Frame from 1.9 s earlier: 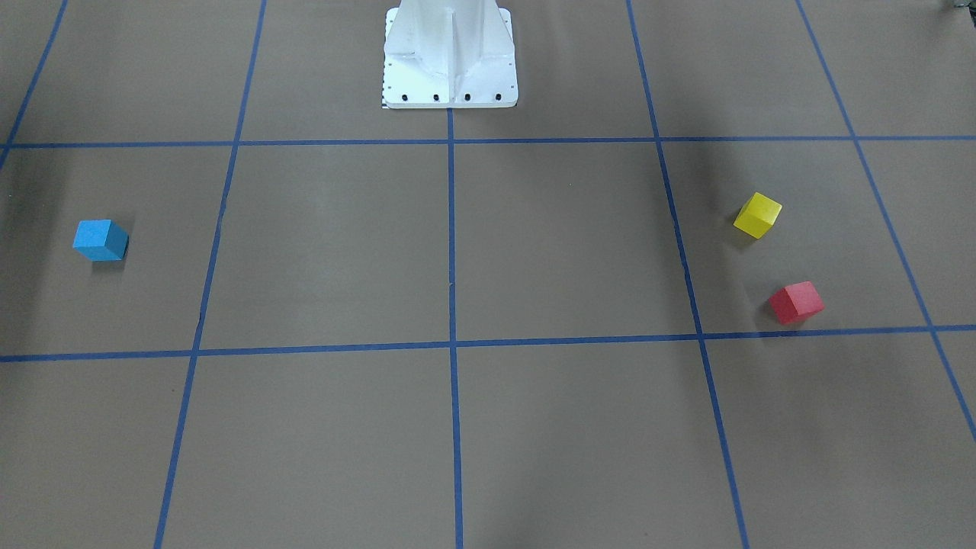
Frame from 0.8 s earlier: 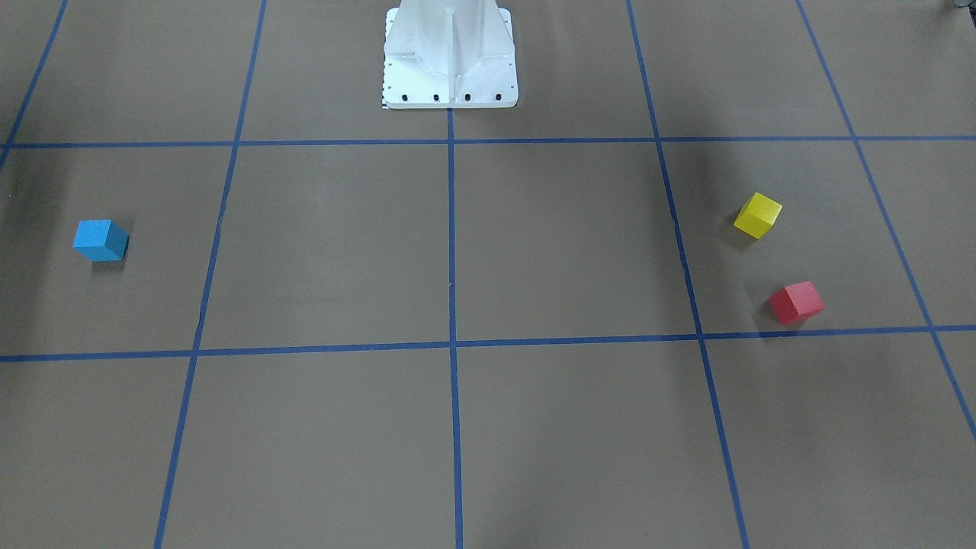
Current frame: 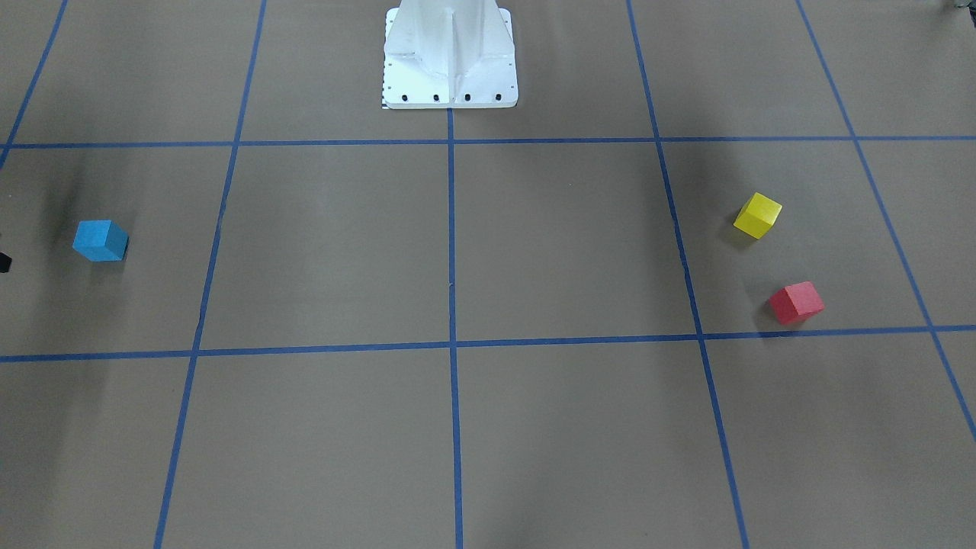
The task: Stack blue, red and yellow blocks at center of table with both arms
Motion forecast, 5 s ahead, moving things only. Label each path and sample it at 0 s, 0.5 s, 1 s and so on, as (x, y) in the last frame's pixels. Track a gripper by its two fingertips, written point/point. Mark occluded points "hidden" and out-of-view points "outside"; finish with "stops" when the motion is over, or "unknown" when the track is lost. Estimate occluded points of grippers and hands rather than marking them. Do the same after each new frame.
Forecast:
blue block: (101, 239) (101, 239) (101, 239) (100, 241) (100, 246) (148, 254) (262, 268) (375, 281) (437, 287) (442, 285) (447, 283)
robot's right gripper: (11, 267)/outside (102, 259)/(44, 264) (117, 239)/(60, 244) (129, 232)/(73, 236) (121, 235)/(90, 238) (143, 259)/(108, 260) (295, 291)/(257, 294) (428, 292)/(394, 296) (460, 280)/(429, 283) (467, 278)/(436, 279) (470, 276)/(432, 277)

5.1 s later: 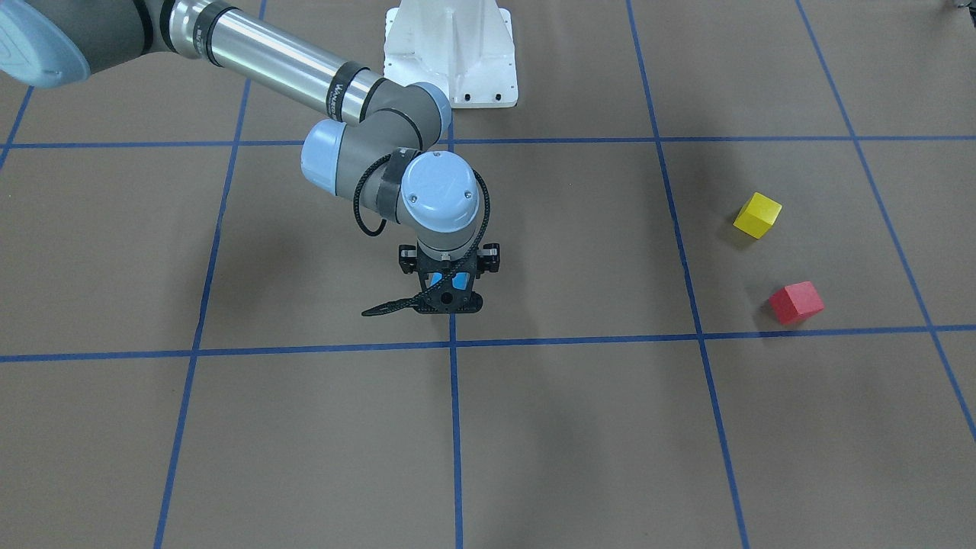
red block: (795, 302) (795, 302) (795, 302) (795, 302) (795, 302) (791, 302) (766, 301) (742, 299) (729, 299) hidden hidden
robot's left gripper: outside outside (905, 247)/(844, 251) (851, 288)/(797, 293) (846, 298)/(794, 304) (822, 298)/(771, 304) (805, 301)/(772, 304) (780, 291)/(748, 296) (668, 292)/(630, 295) (520, 258)/(484, 258) (478, 270)/(445, 266)
robot's right gripper: (476, 275)/(429, 276) (470, 286)/(409, 285) (381, 315)/(313, 316) (343, 325)/(276, 327) (341, 326)/(274, 327) (340, 326)/(274, 328) (340, 326)/(274, 328) (336, 329)/(269, 330) (316, 337)/(248, 336) (300, 334)/(231, 333) (252, 335)/(183, 333)

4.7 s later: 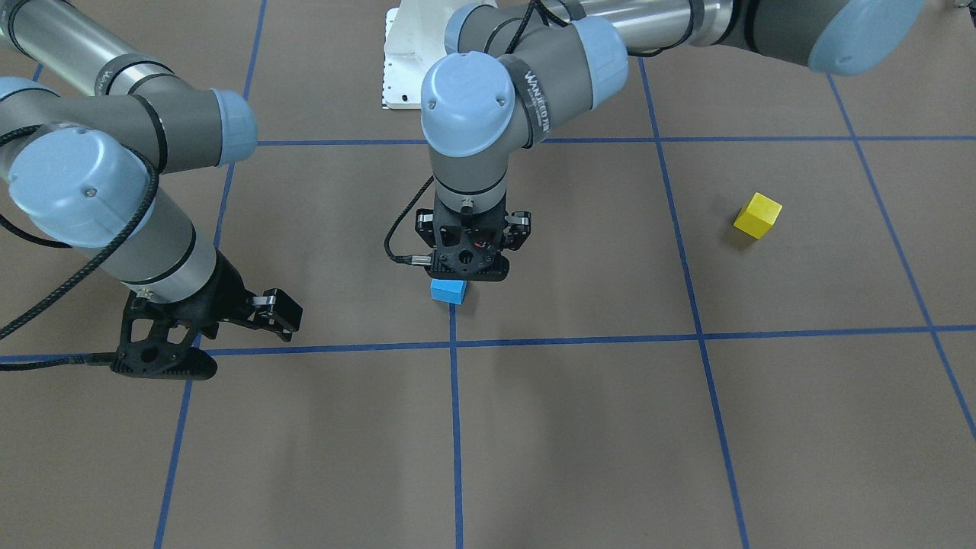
robot's left gripper: (493, 257)/(458, 256) (475, 273)/(443, 268) (468, 273)/(438, 266) (466, 274)/(434, 267) (478, 274)/(423, 261) (595, 258)/(530, 247) (773, 217)/(710, 205) (806, 213)/(748, 202) (783, 215)/(728, 206) (785, 228)/(732, 217) (786, 226)/(734, 214)
robot's right gripper: (286, 335)/(217, 333) (232, 333)/(163, 331) (213, 330)/(143, 329) (208, 331)/(139, 330) (198, 334)/(128, 333) (187, 333)/(116, 332) (176, 324)/(107, 326) (166, 322)/(97, 324) stops

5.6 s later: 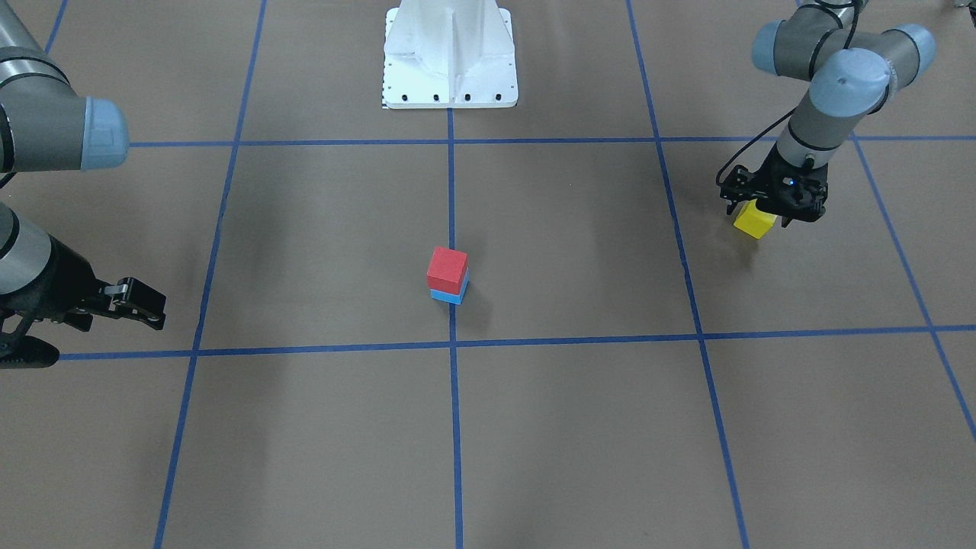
yellow block: (756, 217) (741, 208) (726, 200) (679, 193) (563, 192) hidden hidden hidden (444, 253) stops
robot's left gripper: (781, 225)/(731, 213) (775, 224)/(729, 213) (756, 218)/(727, 210) (695, 203)/(663, 195) (581, 195)/(545, 190) (496, 229)/(460, 222) (475, 253)/(439, 245) (460, 262)/(426, 254) stops
robot's right gripper: (160, 323)/(93, 325) (161, 324)/(93, 325) (161, 323)/(94, 325) (163, 323)/(95, 325) (157, 323)/(89, 327) (123, 325)/(52, 330) (116, 325)/(46, 330) stops

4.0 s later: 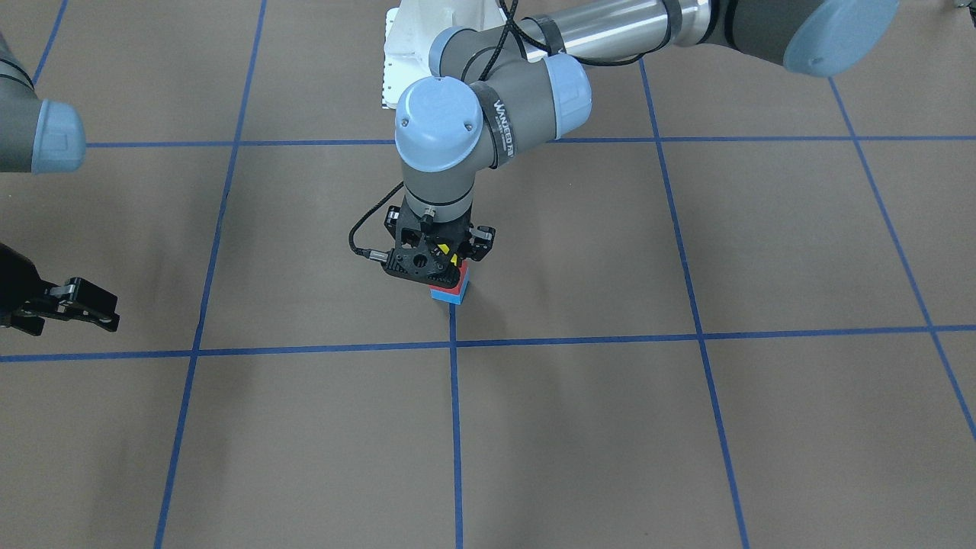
robot's left gripper: (459, 263)/(425, 255) (461, 264)/(427, 257) (462, 266)/(429, 258) (465, 269)/(431, 262) (466, 271)/(430, 263) (470, 271)/(411, 261) (535, 294)/(467, 285) (844, 294)/(771, 281) outside outside outside
robot's right gripper: (114, 325)/(44, 329) (114, 325)/(44, 329) (114, 325)/(44, 329) (113, 326)/(43, 329) (113, 326)/(43, 329) (107, 327)/(36, 331) (66, 330)/outside outside outside outside outside

